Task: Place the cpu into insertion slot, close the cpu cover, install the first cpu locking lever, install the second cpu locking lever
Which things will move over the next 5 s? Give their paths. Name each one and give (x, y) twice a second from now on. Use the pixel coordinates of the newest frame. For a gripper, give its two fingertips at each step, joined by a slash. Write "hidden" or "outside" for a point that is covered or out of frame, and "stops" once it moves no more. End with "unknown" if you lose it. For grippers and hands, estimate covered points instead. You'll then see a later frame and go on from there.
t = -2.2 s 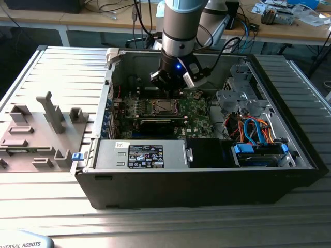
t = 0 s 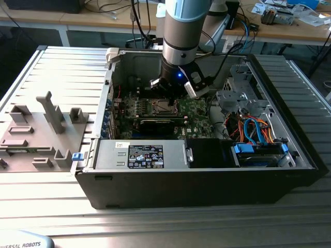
gripper: (171, 104)/(171, 104) (171, 105)/(171, 105) (171, 105)/(171, 105) (171, 105)/(171, 105) (171, 107)/(170, 108) (165, 108)/(165, 108) (160, 109)/(160, 109) (159, 110)/(158, 110) stops

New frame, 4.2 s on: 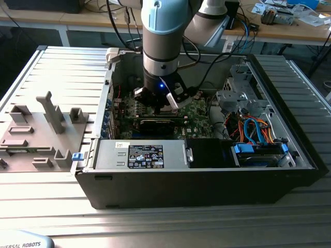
gripper: (158, 112)/(158, 112) (158, 112)/(158, 112) (158, 112)/(158, 112) (158, 113)/(157, 113) (157, 113)/(157, 113) (157, 113)/(157, 113) (156, 114)/(156, 114) (156, 114)/(155, 114) (155, 114)/(155, 114) (156, 111)/(155, 111) (156, 105)/(156, 105)

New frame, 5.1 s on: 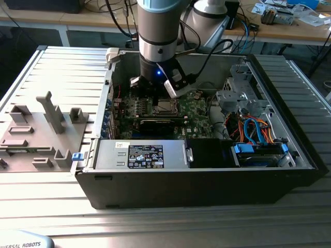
gripper: (156, 104)/(156, 104) (158, 103)/(158, 103) (162, 105)/(162, 105) (161, 107)/(161, 107) (156, 109)/(156, 109) (155, 111)/(154, 111) (154, 115)/(153, 115) (152, 115)/(152, 115) stops

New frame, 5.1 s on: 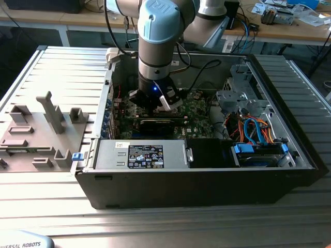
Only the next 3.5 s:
gripper: (151, 112)/(151, 112) (154, 111)/(154, 111) (160, 111)/(159, 111) (164, 110)/(163, 110) (164, 110)/(164, 110) (165, 106)/(165, 106) (166, 103)/(166, 103) (166, 100)/(166, 100)

